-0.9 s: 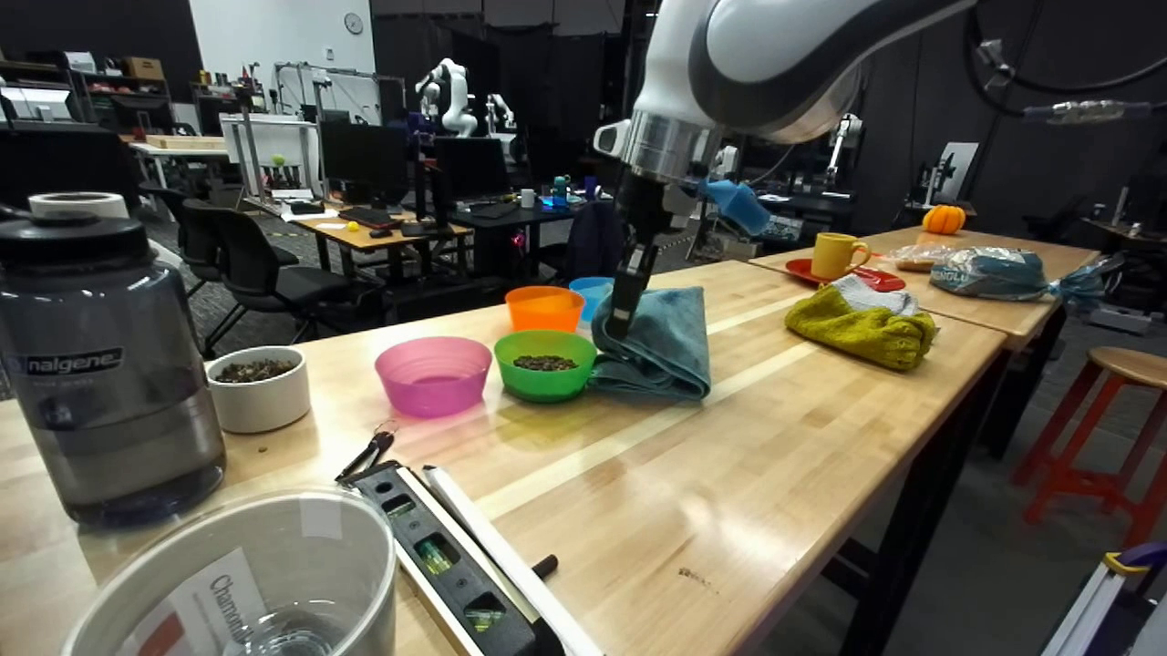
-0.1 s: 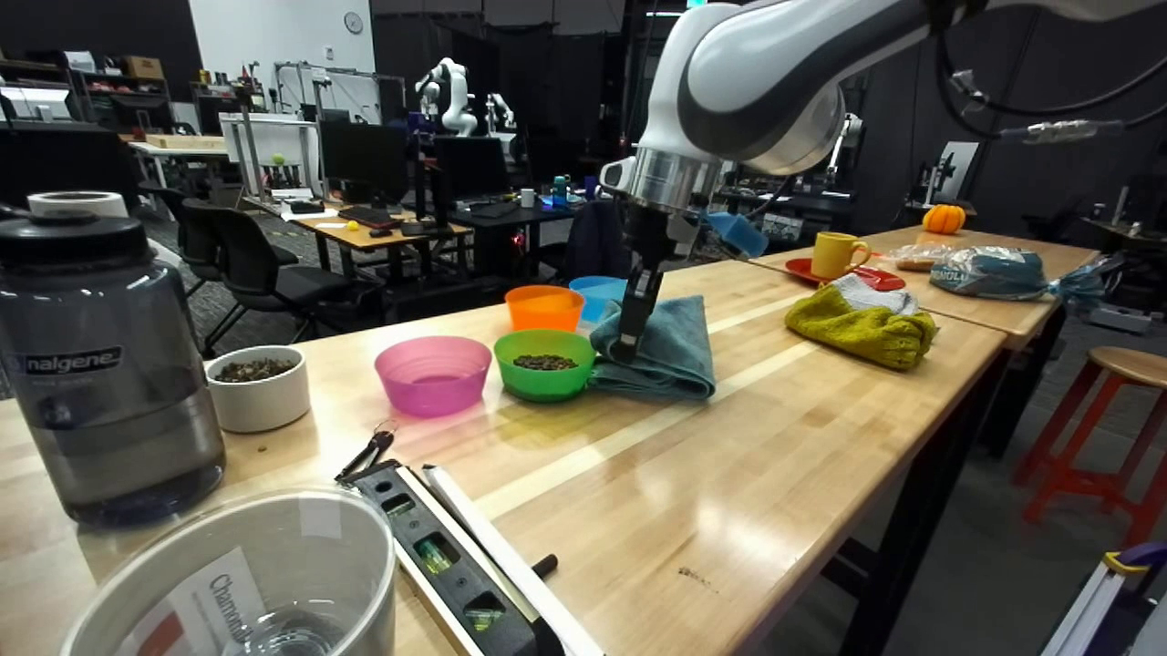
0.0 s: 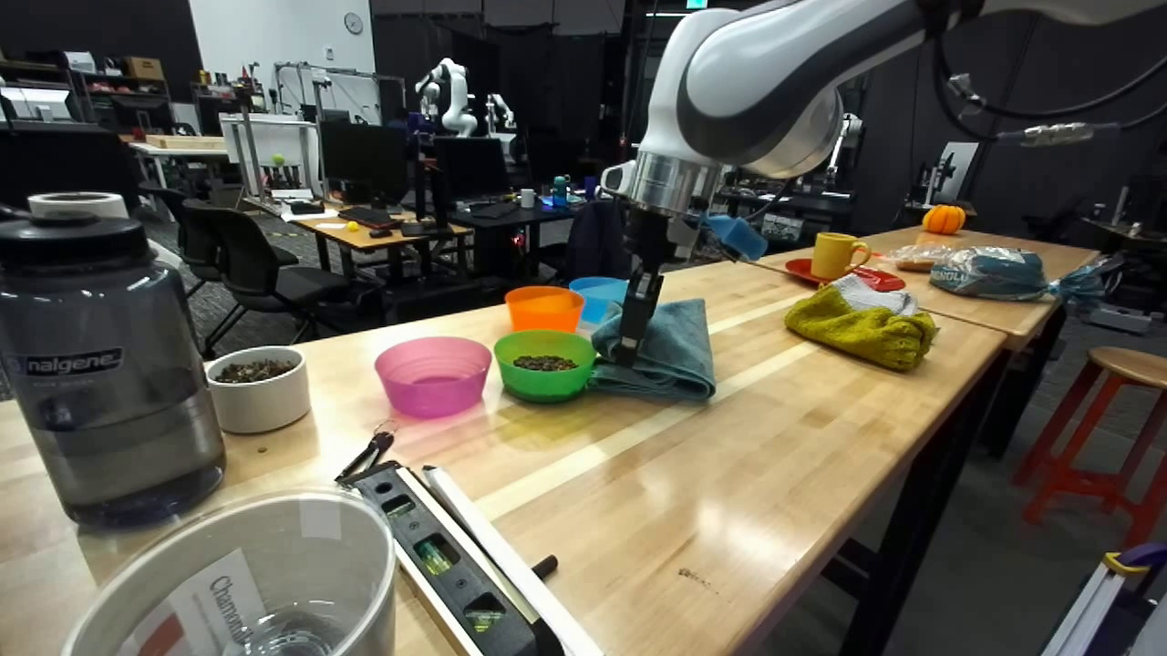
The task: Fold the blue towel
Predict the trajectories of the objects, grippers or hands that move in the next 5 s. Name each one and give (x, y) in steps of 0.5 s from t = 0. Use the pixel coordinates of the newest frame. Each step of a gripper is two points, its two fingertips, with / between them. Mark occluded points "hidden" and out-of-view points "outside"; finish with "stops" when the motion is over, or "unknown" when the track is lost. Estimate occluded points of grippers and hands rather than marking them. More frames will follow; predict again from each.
gripper: (626, 361)/(624, 366) (628, 336)/(621, 352) (632, 273)/(623, 291) (667, 270)/(641, 285) (689, 285)/(640, 296) (693, 319)/(632, 324) (690, 344)/(630, 349) (689, 354)/(629, 357) (692, 326)/(631, 328) (712, 295)/(650, 297) (750, 265)/(694, 268)

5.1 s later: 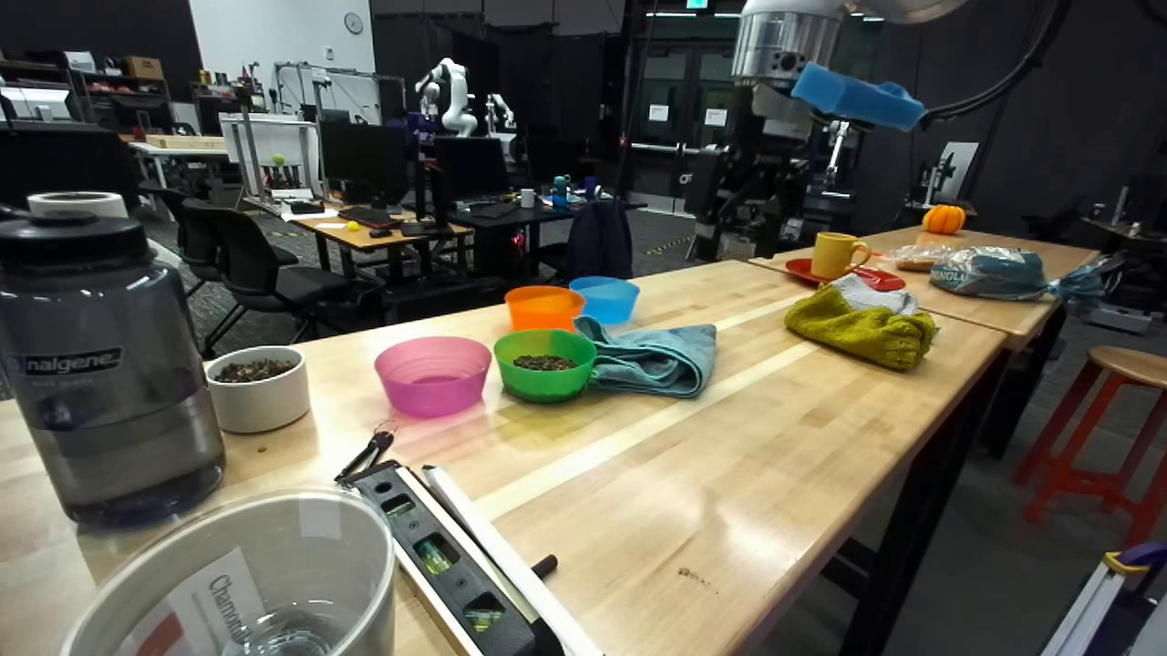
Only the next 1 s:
gripper: (760, 260)/(707, 264) (802, 244)/(760, 251) (849, 246)/(815, 254)

